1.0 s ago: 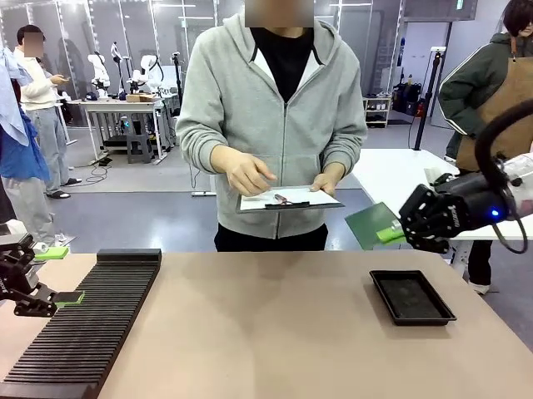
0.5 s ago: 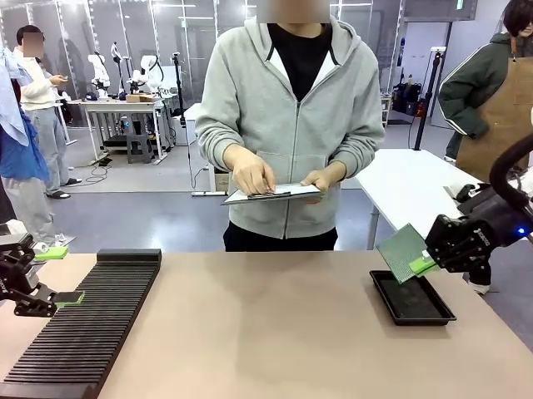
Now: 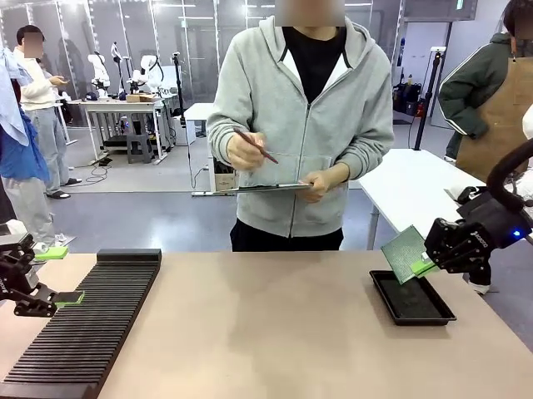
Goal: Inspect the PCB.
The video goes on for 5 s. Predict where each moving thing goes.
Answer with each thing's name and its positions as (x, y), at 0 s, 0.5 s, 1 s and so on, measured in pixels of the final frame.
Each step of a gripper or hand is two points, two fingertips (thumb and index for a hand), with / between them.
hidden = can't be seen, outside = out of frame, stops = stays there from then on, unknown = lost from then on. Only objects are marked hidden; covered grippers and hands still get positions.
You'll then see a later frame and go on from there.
green circuit board: (410, 254) (410, 263) (403, 269) (402, 273) (402, 278) (405, 286) (406, 292) stops
black clipboard with paper: (262, 189) (267, 190) (251, 187) (248, 189) (239, 186) (236, 185) (237, 185) (237, 184) (248, 186) (262, 190) (276, 188)
red pen: (256, 145) (279, 155) (237, 152) (223, 155) (230, 156) (246, 153) (246, 154) (242, 157) (250, 160) (258, 165) (272, 160)
hand on the left: (261, 143)/(261, 155) (281, 154)/(283, 163) (242, 150)/(242, 160) (229, 152)/(228, 162) (235, 150)/(235, 160) (252, 153)/(254, 161) (255, 157)/(257, 166) (251, 160)/(256, 170) (257, 163)/(262, 172) (267, 166)/(271, 175) (282, 163)/(283, 174)
hand on the right: (301, 181)/(296, 193) (301, 185)/(300, 196) (285, 180)/(280, 193) (280, 181)/(275, 193) (273, 178)/(268, 190) (273, 177)/(267, 189) (275, 177)/(269, 189) (276, 176)/(269, 188) (285, 179)/(279, 191) (297, 184)/(291, 196) (307, 183)/(301, 196)
robot's right gripper: (414, 272)/(413, 271) (413, 280)/(412, 279) (406, 286)/(405, 286) (404, 287)/(403, 287) (404, 293)/(403, 293) (413, 297)/(399, 290) (433, 296)/(404, 285) (440, 291)/(407, 280) stops

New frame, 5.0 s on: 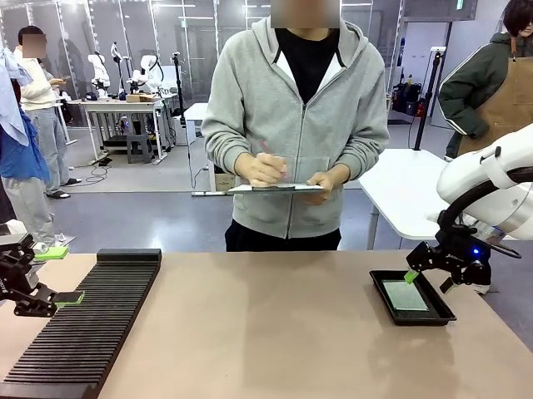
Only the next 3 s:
black clipboard with paper: (276, 188) (291, 197) (279, 192) (268, 187) (261, 181) (268, 184) (258, 189)
red pen: (272, 160) (218, 159) (230, 164) (241, 168) (254, 172) (265, 176) (257, 185)
hand on the left: (282, 163)/(283, 174) (231, 160)/(231, 167) (241, 163)/(237, 169) (250, 167)/(243, 171) (258, 170)/(250, 174) (272, 174)/(260, 177) (202, 218)/(196, 228)
hand on the right: (307, 183)/(301, 196) (316, 187)/(311, 204) (309, 182)/(301, 197) (302, 176)/(290, 191) (298, 170)/(282, 185) (306, 175)/(288, 189) (288, 185)/(283, 195)
robot's right gripper: (440, 292)/(407, 280) (449, 286)/(418, 268) (489, 284)/(476, 243) (494, 276)/(500, 227) stops

